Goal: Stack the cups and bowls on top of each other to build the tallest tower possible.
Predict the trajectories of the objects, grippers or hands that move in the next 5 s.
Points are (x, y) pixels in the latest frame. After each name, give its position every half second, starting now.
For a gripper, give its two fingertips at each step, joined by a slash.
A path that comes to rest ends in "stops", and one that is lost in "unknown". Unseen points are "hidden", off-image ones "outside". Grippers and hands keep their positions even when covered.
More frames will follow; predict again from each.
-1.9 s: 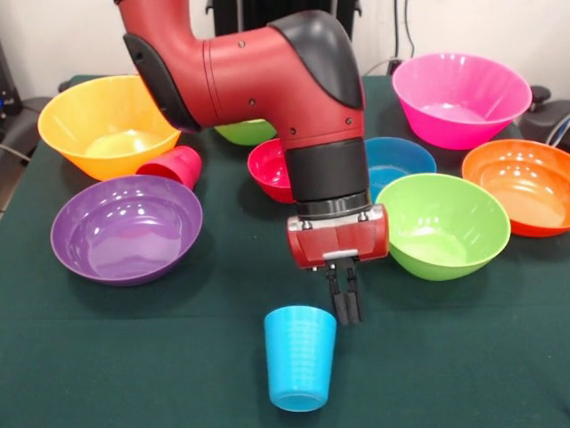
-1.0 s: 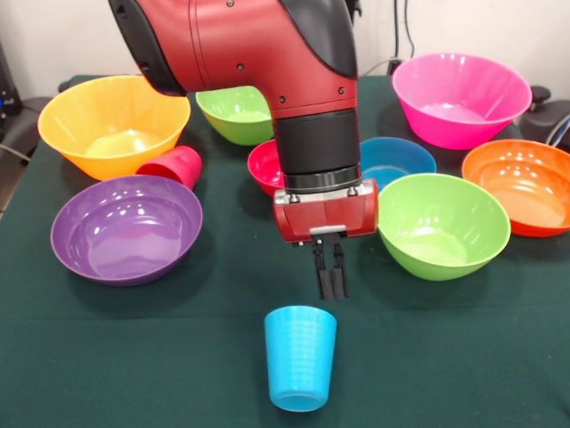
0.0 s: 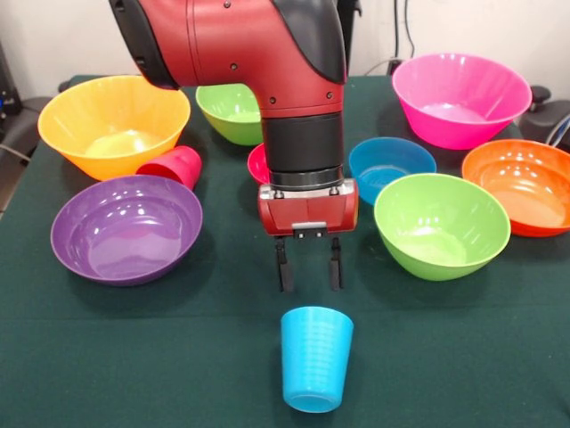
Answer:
light blue cup: (315, 358) (315, 358) (314, 358) (314, 358) (314, 358) (289, 365) (265, 369) (273, 373) (284, 384) (288, 388) (292, 359)
robot gripper: (288, 291)/(336, 289) (304, 293)/(353, 292) (331, 300)/(381, 297) (354, 305)/(403, 302) (337, 314)/(386, 312) (281, 328)/(333, 327) (258, 343)/(314, 343) (277, 367)/(334, 366) (304, 378)/(332, 377) (314, 382)/(331, 382) (317, 353)/(333, 353)

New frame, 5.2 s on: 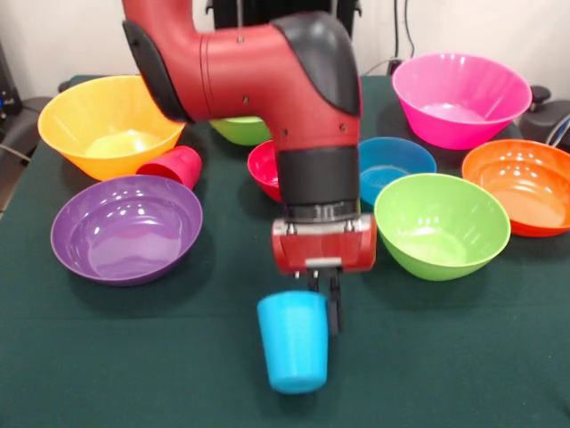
light blue cup: (295, 340) (292, 277) (272, 248) (271, 233) (285, 231) (283, 254) (269, 245) (266, 239) (277, 257) (284, 286) (291, 285)
robot gripper: (318, 334)/(335, 333) (314, 269)/(331, 269) (297, 239)/(314, 239) (295, 223)/(313, 224) (306, 223)/(324, 224) (302, 248)/(320, 249) (289, 240)/(305, 241) (288, 235)/(305, 237) (302, 254)/(318, 256) (309, 283)/(325, 286) (313, 281)/(329, 284)

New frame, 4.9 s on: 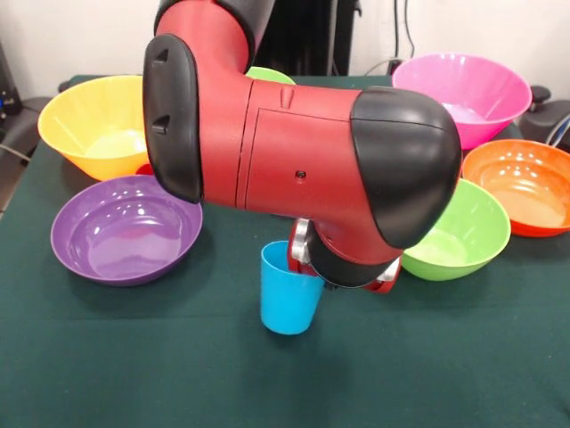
light blue cup: (291, 285) (288, 281) (286, 275) (296, 283) (296, 284) (292, 292) (291, 294) (292, 293) (293, 292) (309, 295) (308, 294)
robot gripper: (314, 282)/(330, 285) (310, 276)/(326, 279) (307, 268)/(323, 272) (317, 276)/(333, 279) (318, 278)/(334, 281) (301, 277)/(343, 284) (298, 278)/(347, 285) (307, 279)/(356, 286) (317, 284)/(368, 292) (297, 315)/(354, 323) (254, 316)/(315, 326)

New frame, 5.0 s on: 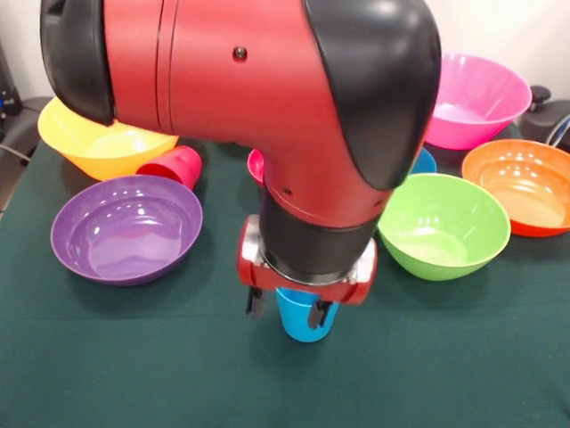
translucent blue bowl: (392, 171) (392, 171) (392, 171) (392, 171) (392, 171) (392, 171) (392, 171) (392, 171) (392, 171) (392, 171) (380, 165)
robot gripper: (254, 316)/(315, 326) (296, 256)/(355, 263) (341, 169)/(399, 173) (360, 90)/(415, 93) (336, 75)/(387, 78) (302, 124)/(350, 128) (290, 140)/(335, 144) (295, 128)/(337, 132) (310, 124)/(351, 128) (323, 139)/(362, 142) (322, 151)/(359, 156)

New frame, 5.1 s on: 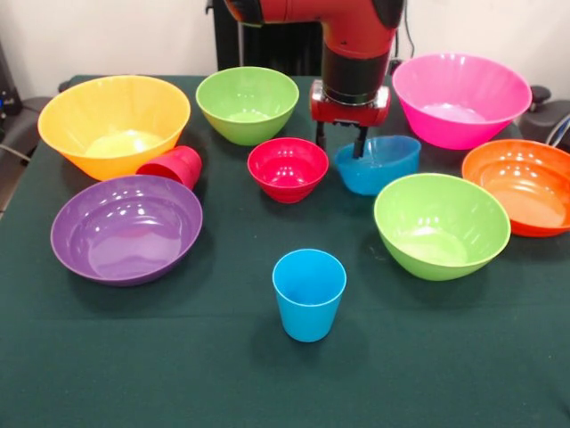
translucent blue bowl: (378, 164) (368, 145) (379, 152) (389, 161) (411, 154) (412, 154) (414, 152) (412, 151) (408, 152) (407, 159) (418, 160)
robot gripper: (321, 153)/(358, 158) (322, 155)/(360, 159) (334, 160)/(374, 162) (352, 160)/(392, 163) (364, 169)/(404, 173) (362, 172)/(402, 175) (359, 174)/(398, 179) (356, 176)/(394, 182) (356, 180)/(396, 184) (366, 180)/(406, 184) (377, 176)/(417, 180)

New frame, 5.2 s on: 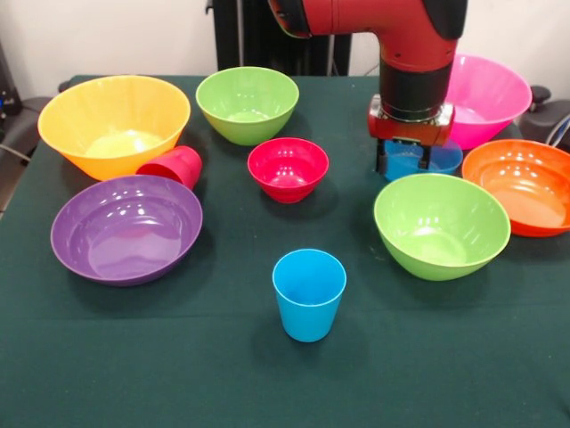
translucent blue bowl: (422, 160) (419, 162) (420, 164) (417, 165) (415, 164) (416, 162) (416, 154) (405, 131) (378, 84) (374, 89) (377, 102)
green bowl: (442, 226) (442, 226) (442, 226) (442, 226) (442, 226) (442, 226) (442, 232) (442, 244) stops
robot gripper: (381, 174)/(422, 178) (375, 180)/(416, 185) (361, 185)/(402, 189) (355, 185)/(395, 188) (361, 180)/(387, 182) (370, 173)/(383, 174) (370, 156)/(383, 157) (358, 119)/(371, 120) (331, 74)/(344, 75) (323, 77)/(338, 79) (323, 90)/(339, 93)

